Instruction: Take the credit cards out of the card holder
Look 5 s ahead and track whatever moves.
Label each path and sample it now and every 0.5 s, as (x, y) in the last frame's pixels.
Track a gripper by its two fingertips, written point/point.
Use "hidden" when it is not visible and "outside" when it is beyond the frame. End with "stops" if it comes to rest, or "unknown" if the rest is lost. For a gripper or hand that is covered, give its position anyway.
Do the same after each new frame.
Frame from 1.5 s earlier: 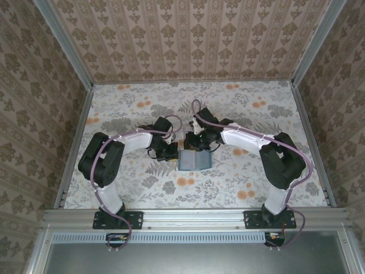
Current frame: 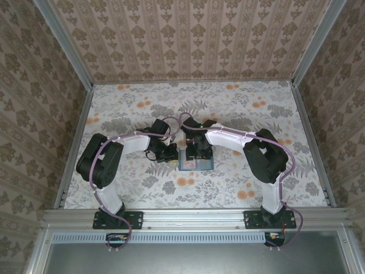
robot's right gripper: (191, 159)/(202, 159) (199, 158)/(203, 157) (205, 159)/(207, 159) (211, 157)/(217, 156) (196, 153)/(199, 153) (190, 156)/(193, 157) (190, 157)/(195, 158) (192, 157)/(198, 158) (193, 159)/(198, 159) (191, 158)/(196, 159) (191, 157)/(193, 158)

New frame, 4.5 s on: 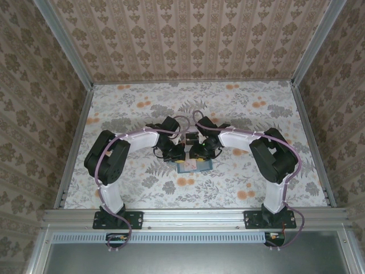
pale pink credit card: (190, 162) (190, 161) (196, 162) (198, 155) (199, 148) (200, 141) (199, 135) (198, 128) (197, 127) (196, 127) (195, 129)
robot's left gripper: (184, 161)/(184, 161) (184, 161)/(184, 161) (183, 161)/(183, 161) (183, 160)/(183, 160) (180, 159)/(180, 159) (178, 159)/(178, 159) (176, 160)/(176, 160) (171, 156)/(171, 156) (167, 156)/(168, 156) (165, 156)/(166, 156) (164, 157)/(165, 157)
robot's right gripper: (191, 158)/(196, 159) (191, 157)/(193, 158) (197, 156)/(198, 156) (203, 157)/(204, 157) (201, 148)/(201, 148) (201, 139)/(202, 139) (197, 130)/(197, 130) (195, 123)/(195, 123) (197, 126)/(197, 126) (195, 123)/(195, 123) (195, 127)/(195, 127)

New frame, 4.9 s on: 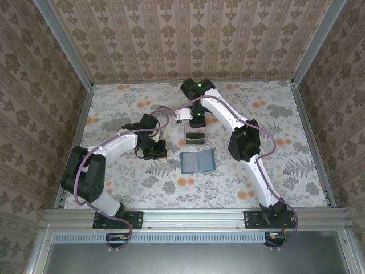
robot's left gripper: (164, 157)/(165, 157) (164, 157)/(165, 157) (166, 158)/(166, 158) (175, 160)/(175, 160) (179, 163)/(180, 163) stops
robot's right gripper: (195, 127)/(195, 127) (194, 130)/(194, 128) (194, 124)/(194, 121) (196, 117)/(197, 116) (202, 135)/(202, 135) (195, 151)/(198, 151) (187, 154)/(191, 155) (186, 159)/(190, 160) (190, 159)/(196, 160) (195, 159)/(204, 159) (202, 159)/(205, 159)

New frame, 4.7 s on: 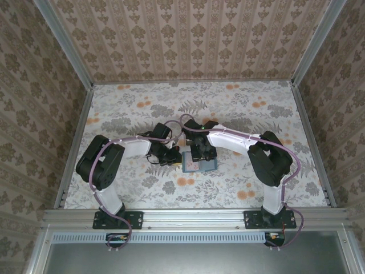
robot's left gripper: (181, 163)/(181, 163) (181, 163)/(181, 163) (181, 163)/(181, 163) (179, 164)/(180, 164) (185, 159)/(185, 159) (193, 161)/(193, 161) (199, 162)/(200, 162) (194, 159)/(194, 159) (184, 162)/(184, 162) stops
robot's right gripper: (198, 160)/(206, 159) (204, 158)/(204, 158) (212, 162)/(217, 161) (213, 159)/(219, 158) (208, 157)/(213, 157) (208, 154)/(213, 154) (205, 153)/(209, 154) (204, 159)/(206, 160) (197, 159)/(200, 160) (191, 157)/(195, 159) (191, 158)/(196, 159)

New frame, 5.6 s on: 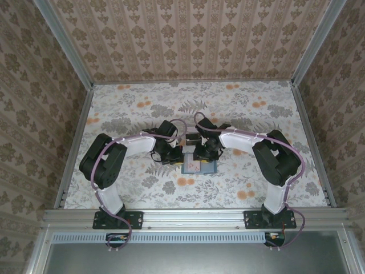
pink floral credit card: (193, 163) (192, 164) (192, 164) (192, 164) (192, 164) (195, 164) (200, 164) (197, 165) (200, 164) (202, 154) (202, 143)
robot's left gripper: (182, 163)/(182, 163) (180, 164)/(181, 164) (186, 164)/(186, 164) (186, 164)/(186, 164) (186, 164)/(186, 164) (184, 164)/(185, 164) (184, 164)/(184, 164) (184, 164)/(184, 164) (183, 163)/(183, 163) (180, 158)/(180, 158) (174, 160)/(174, 160)
robot's right gripper: (196, 160)/(201, 161) (196, 163)/(201, 164) (195, 162)/(200, 164) (194, 162)/(198, 163) (194, 161)/(196, 162) (199, 160)/(200, 160) (204, 159)/(204, 159) (199, 160)/(200, 161) (201, 159)/(201, 159) (203, 150)/(203, 149) (203, 142)/(203, 142)

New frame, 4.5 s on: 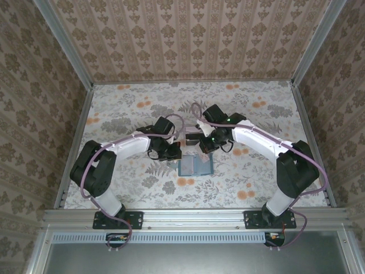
pink floral credit card: (202, 154) (202, 143) (199, 128) (196, 127) (196, 128) (196, 128) (196, 129) (196, 129) (196, 129) hidden hidden
robot's left gripper: (180, 158)/(180, 158) (174, 160)/(174, 160) (168, 160)/(168, 160) (164, 163)/(165, 162) (164, 163)/(164, 163) (164, 163)/(164, 163) (166, 161)/(166, 161) (173, 161)/(174, 161) (174, 164)/(175, 164) stops
robot's right gripper: (203, 149)/(203, 149) (203, 142)/(203, 142) (198, 126)/(198, 125) (196, 126)/(196, 126) (196, 127)/(196, 126) (196, 127)/(196, 124) (194, 124)/(195, 121) (194, 126)/(194, 126) (189, 150)/(189, 149) (182, 158)/(184, 158) (180, 163)/(183, 164)

